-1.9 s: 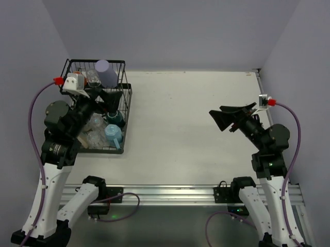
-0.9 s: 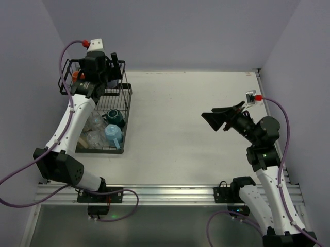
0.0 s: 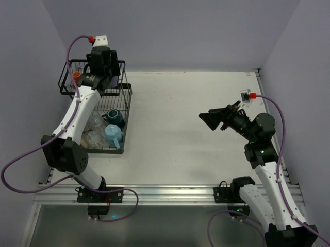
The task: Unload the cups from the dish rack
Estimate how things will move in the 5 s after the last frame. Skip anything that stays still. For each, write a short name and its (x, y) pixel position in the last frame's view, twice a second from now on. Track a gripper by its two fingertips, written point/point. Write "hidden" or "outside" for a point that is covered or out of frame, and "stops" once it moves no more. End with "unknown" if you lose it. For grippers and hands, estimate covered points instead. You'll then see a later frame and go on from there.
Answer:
lavender plastic cup: (108, 75) (112, 56) (161, 89) (172, 99) (180, 98) (211, 96) (223, 105) (224, 106) (225, 106) hidden hidden
robot's left gripper: (100, 69)/(114, 66) (98, 51)/(113, 48) (152, 83)/(158, 85) (165, 91)/(169, 95) (163, 99)/(172, 104) (140, 114)/(154, 124) (134, 119)/(149, 130) (133, 119)/(148, 129) (126, 104)/(144, 110) (95, 65)/(117, 60) (81, 76)/(99, 69)
robot's right gripper: (200, 114)/(209, 110) (191, 115)/(199, 111) (181, 108)/(185, 104) (180, 104)/(181, 100) (182, 99)/(183, 99) (206, 94)/(207, 94) (216, 104)/(216, 104) (211, 105)/(221, 105) (213, 87)/(232, 88) (186, 109)/(200, 108) (183, 108)/(196, 106)

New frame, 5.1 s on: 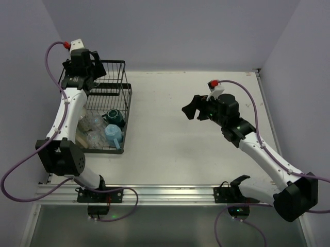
small clear glass: (92, 78) (93, 78) (101, 77) (120, 75) (156, 92) (171, 97) (176, 98) (185, 97) (195, 103) (198, 109) (200, 112)
robot's left gripper: (81, 76)/(99, 69) (85, 77)/(101, 72) (90, 73)/(99, 71) (99, 63)/(107, 62) (149, 88)/(152, 90) (166, 95)/(168, 98) (163, 97)/(168, 102) (129, 105)/(146, 112) (121, 114)/(139, 121) (118, 113)/(136, 119) (117, 113)/(135, 118)
robot's right gripper: (183, 108)/(196, 106) (182, 109)/(195, 107) (181, 109)/(193, 107) (173, 109)/(183, 107) (177, 107)/(179, 101) (174, 108)/(176, 103) (173, 105)/(174, 105) (180, 96)/(181, 96) (192, 106)/(193, 106) (195, 113)/(195, 113) (193, 114)/(198, 112)

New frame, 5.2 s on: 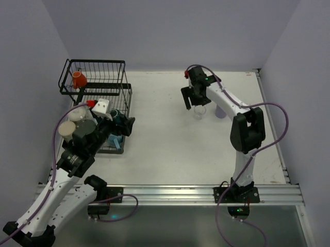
small orange mug: (79, 80) hidden (79, 80) (79, 80) (80, 79) (83, 79) (84, 77) (86, 70) (92, 67) (123, 81) (142, 90)
robot's left gripper: (116, 113)/(135, 118) (101, 71)/(124, 69) (68, 75)/(87, 67) (71, 77)/(89, 71) (73, 79)/(91, 75) (76, 78)/(88, 75) (79, 75)/(90, 72) (81, 70)/(92, 65) (86, 66)/(96, 62) (127, 82)/(133, 81) (142, 89)/(145, 89)
robot's right gripper: (189, 108)/(202, 105) (184, 99)/(201, 97) (181, 105)/(196, 102) (180, 106)/(195, 103) (180, 107)/(194, 103) (179, 107)/(194, 103) (177, 109)/(191, 105) (171, 108)/(183, 105) (159, 103)/(166, 99) (149, 97)/(151, 92) (146, 95)/(149, 91)

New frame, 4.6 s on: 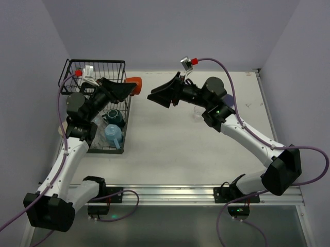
small orange mug: (133, 86) (145, 91) (147, 92) (149, 94) (154, 97) (166, 108) (175, 113) (178, 113) stops
robot's left gripper: (131, 84)/(135, 83) (144, 90)/(147, 90) (147, 92)/(149, 92) (149, 94)/(150, 94) (148, 94)/(153, 93) (114, 105)/(131, 109) (110, 119)/(129, 121) (107, 121)/(126, 121) (106, 124)/(124, 123) (103, 128)/(122, 123) (103, 131)/(121, 126)
robot's right gripper: (148, 96)/(151, 91) (146, 96)/(148, 92) (145, 99)/(146, 95) (146, 104)/(147, 99) (149, 103)/(149, 102) (160, 112)/(160, 111) (170, 116)/(171, 115) (176, 116)/(176, 116) (170, 113)/(182, 108) (169, 117)/(185, 112) (168, 118)/(182, 113)

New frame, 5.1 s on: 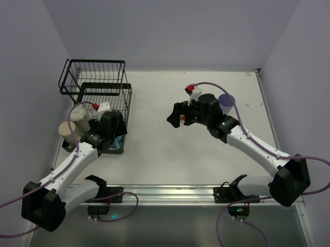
light blue mug: (113, 135) (113, 135) (114, 134) (117, 131) (126, 123) (138, 116) (146, 118) (154, 120) (172, 128) (203, 130) (216, 129)
robot's left gripper: (103, 132)/(121, 127) (105, 135)/(123, 130) (106, 134)/(121, 130) (105, 125)/(121, 121) (115, 118)/(129, 115) (131, 110)/(141, 108) (141, 113)/(148, 112) (151, 114)/(155, 113) (137, 108)/(151, 112) (122, 120)/(139, 126) (120, 121)/(137, 127)
robot's right gripper: (168, 118)/(182, 113) (168, 119)/(181, 113) (167, 119)/(181, 114) (159, 122)/(169, 119) (147, 124)/(153, 121) (149, 123)/(154, 119) (151, 121)/(153, 117) (153, 122)/(153, 122) (168, 132)/(169, 132) (207, 132)/(209, 132) (209, 126)/(210, 126)

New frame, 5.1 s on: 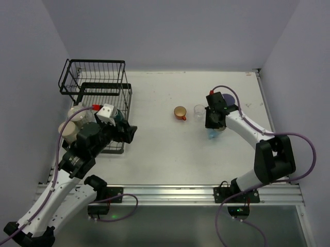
dark green mug: (115, 117) (115, 117) (115, 117) (115, 117) (115, 117) (116, 117) (117, 117) (117, 118) (117, 118) (122, 117) (138, 116)
robot's left gripper: (119, 121)/(137, 127) (108, 120)/(127, 121) (98, 124)/(117, 120) (105, 116)/(123, 111) (106, 117)/(122, 108) (106, 122)/(121, 113) (108, 121)/(121, 113) (109, 122)/(122, 116) (108, 121)/(122, 115) (114, 118)/(127, 114) (132, 117)/(142, 114)
robot's right gripper: (208, 127)/(210, 127) (202, 125)/(213, 126) (193, 118)/(209, 118) (189, 124)/(202, 122) (187, 126)/(197, 123) (185, 127)/(196, 123) (184, 127)/(195, 124) (183, 128)/(194, 124) (178, 130)/(188, 127) (162, 133)/(170, 129) (151, 130)/(158, 125)

